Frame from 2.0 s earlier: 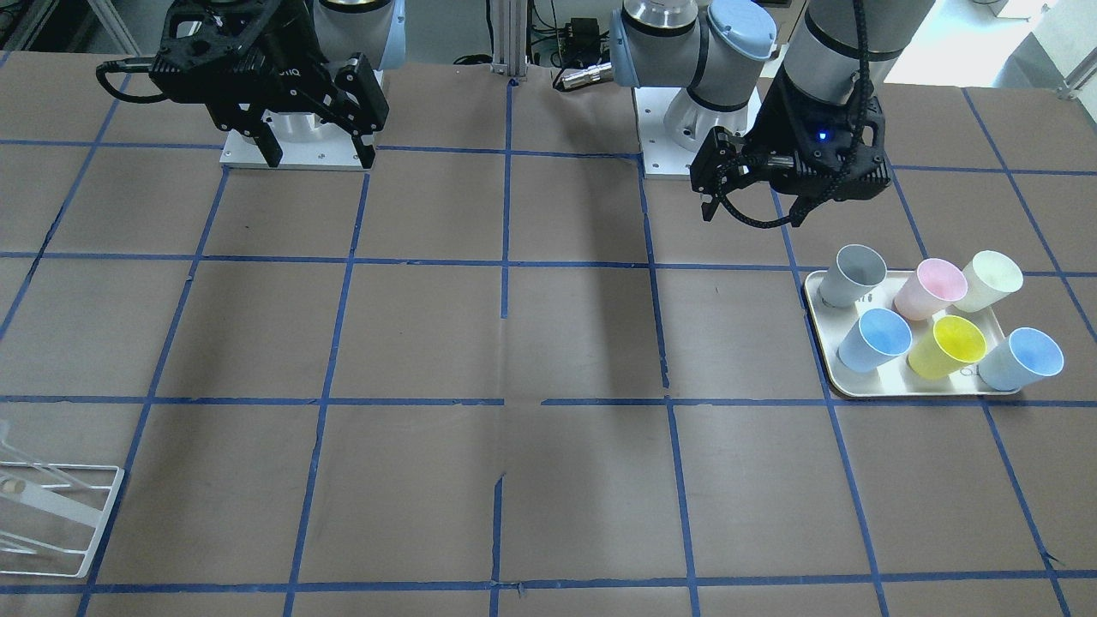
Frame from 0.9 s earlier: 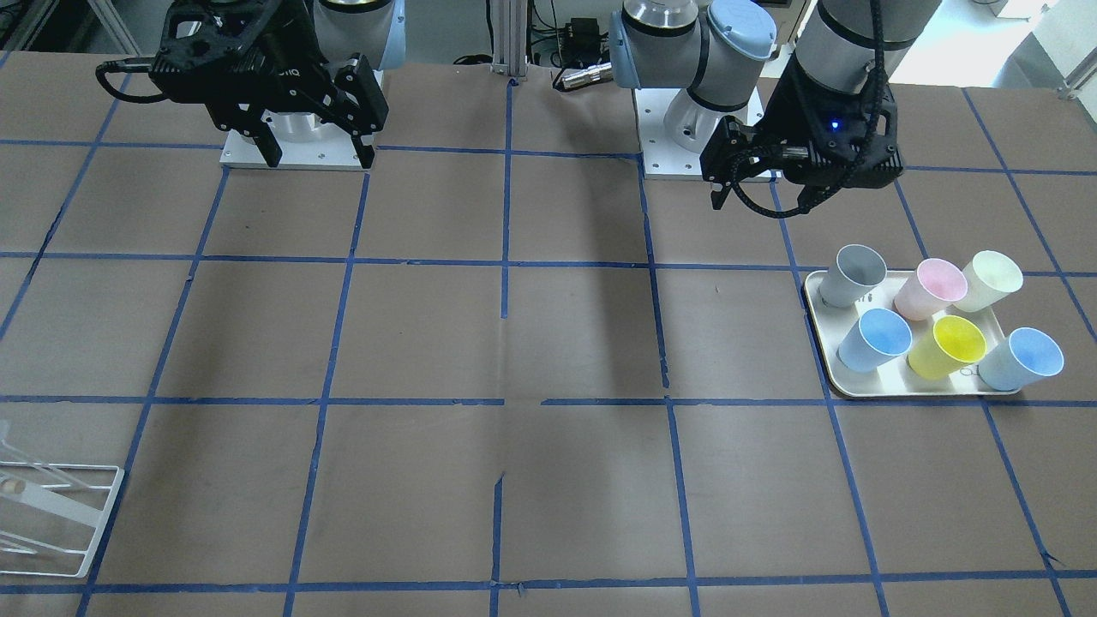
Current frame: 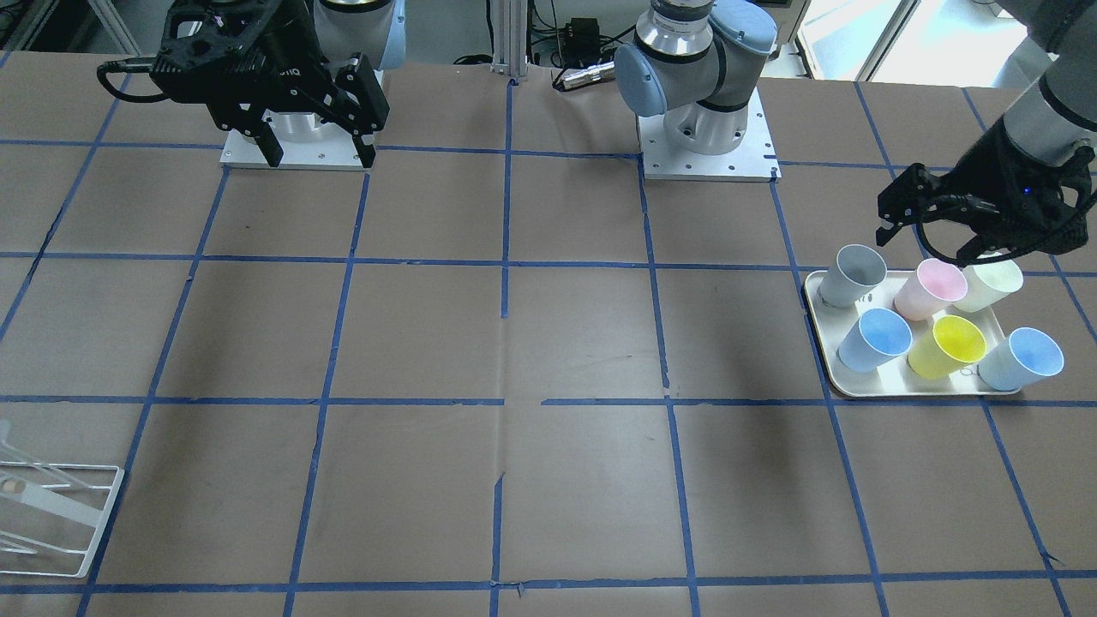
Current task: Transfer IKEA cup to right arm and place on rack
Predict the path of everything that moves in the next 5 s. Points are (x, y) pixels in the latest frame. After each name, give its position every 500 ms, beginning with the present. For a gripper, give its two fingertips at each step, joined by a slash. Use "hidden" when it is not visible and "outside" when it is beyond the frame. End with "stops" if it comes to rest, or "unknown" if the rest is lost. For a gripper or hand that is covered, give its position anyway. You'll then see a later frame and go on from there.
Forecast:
light blue cup: (874, 339) (874, 339) (874, 339) (874, 339) (874, 339) (874, 339) (867, 336) (836, 322) (806, 309) (745, 284) (631, 242)
robot's left gripper: (950, 260)/(876, 241) (955, 317)/(903, 298) (954, 343)/(909, 325) (937, 358)/(895, 340) (924, 362)/(884, 342) (915, 362)/(876, 342) (893, 358)/(887, 354) (895, 353)/(893, 352) (883, 330)/(881, 329) (769, 296)/(768, 296) (629, 247)/(628, 247)
robot's right gripper: (366, 164)/(282, 164) (366, 165)/(282, 164) (365, 165)/(282, 164) (365, 165)/(282, 164) (366, 165)/(282, 164) (364, 165)/(281, 163) (355, 166)/(271, 165) (279, 179)/(194, 179) (211, 184)/(138, 185) (168, 171)/(121, 180) (197, 156)/(174, 173)

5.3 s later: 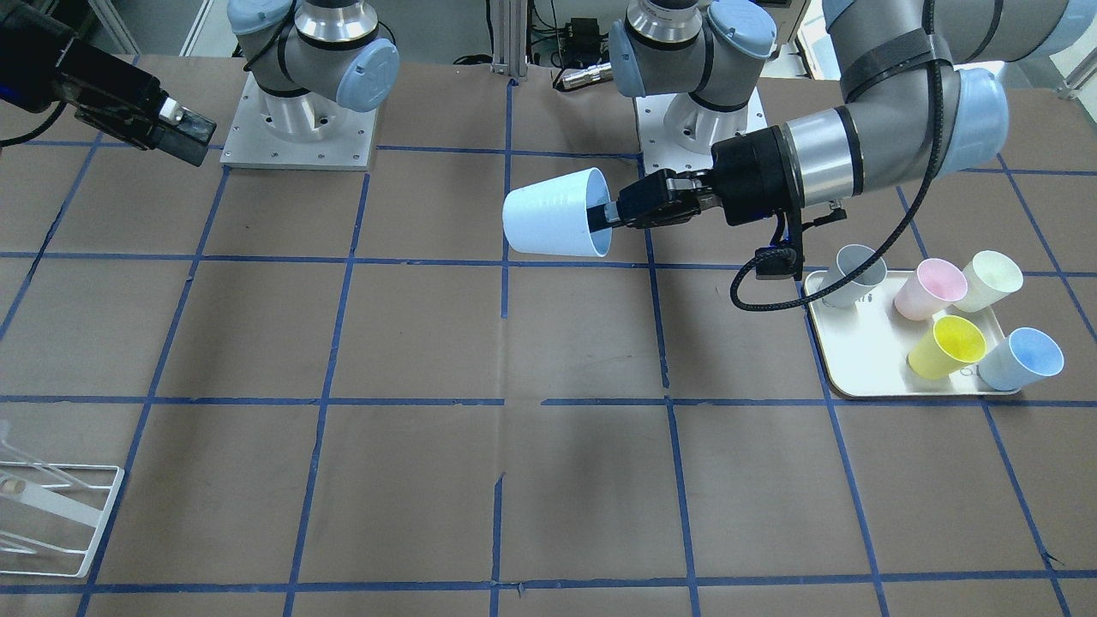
light blue cup: (557, 214) (498, 181) (440, 148) (432, 152) (425, 156) (422, 159) (420, 160) (418, 161) (418, 160) (418, 160) (406, 162)
robot's left gripper: (582, 224)/(582, 224) (508, 190)/(508, 189) (459, 160)/(459, 159) (449, 158)/(449, 158) (444, 166)/(444, 165) (438, 171)/(438, 170) (437, 171)/(437, 170) (437, 170)/(437, 170) (437, 169)/(437, 169) (437, 167)/(436, 165) (453, 171)/(453, 161)
robot's right gripper: (214, 140)/(206, 159) (214, 128)/(227, 151) (193, 121)/(235, 148) (231, 115)/(268, 144) (318, 133)/(337, 153) (366, 140)/(380, 157) (385, 139)/(396, 156) (397, 139)/(405, 156) stops

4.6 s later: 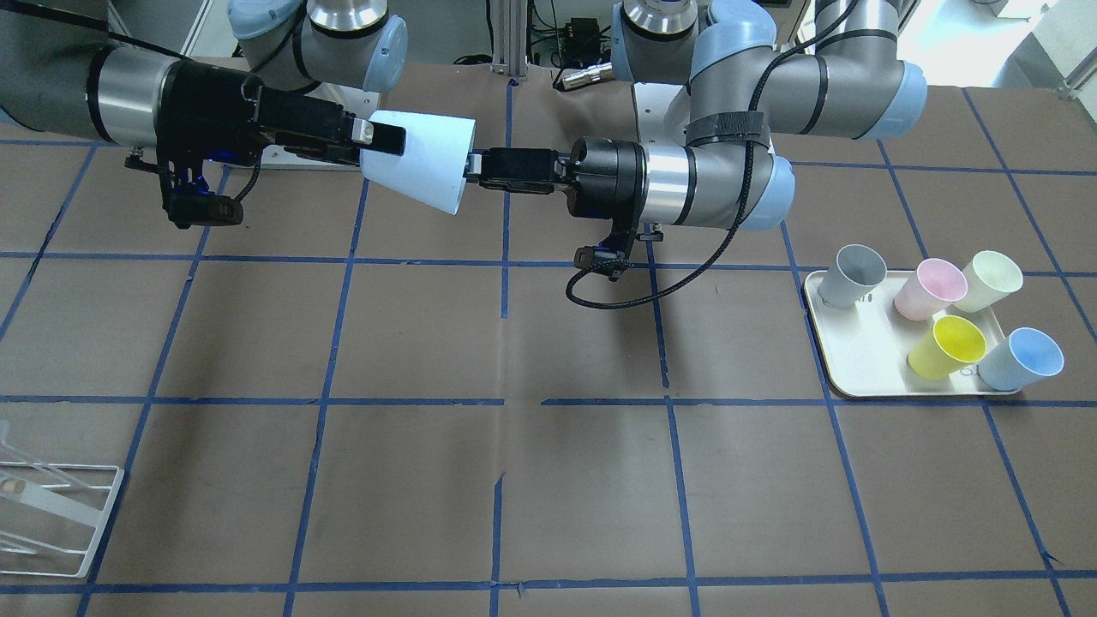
light blue cup: (418, 159) (402, 163) (368, 181) (275, 235) (127, 297) (35, 352) (27, 397) (21, 439) (27, 440) stops
robot's left gripper: (437, 167)/(437, 163) (465, 176)/(467, 166) (524, 220)/(517, 217) (606, 300)/(578, 303) (704, 321)/(649, 325) (810, 244)/(734, 248) (795, 208)/(719, 206) (781, 203)/(705, 199) (787, 202)/(709, 198) stops
robot's right gripper: (406, 144)/(410, 156) (396, 140)/(397, 156) (373, 157)/(354, 177) (293, 211)/(253, 223) (150, 263)/(96, 264) (23, 333)/outside (1, 379)/outside (16, 402)/outside (23, 406)/outside (64, 371)/outside (187, 298)/(93, 309)

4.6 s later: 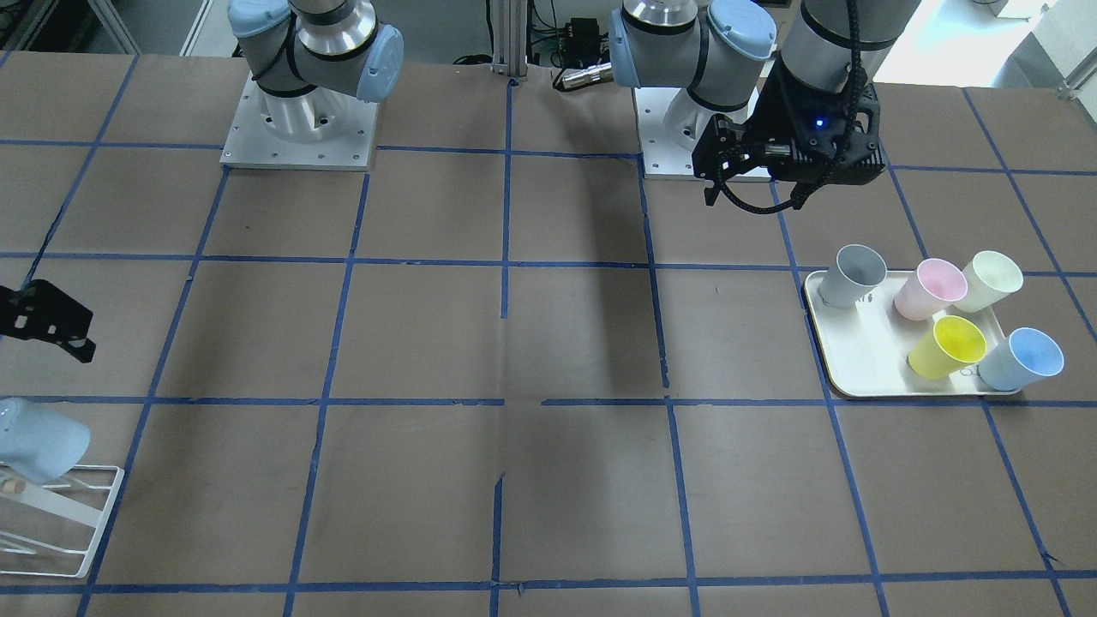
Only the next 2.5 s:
robot's right gripper: (87, 355)/outside (215, 283)/(121, 296) (300, 212)/(204, 227) (303, 160)/(206, 175) (312, 171)/(219, 185) (307, 192)/(211, 204)

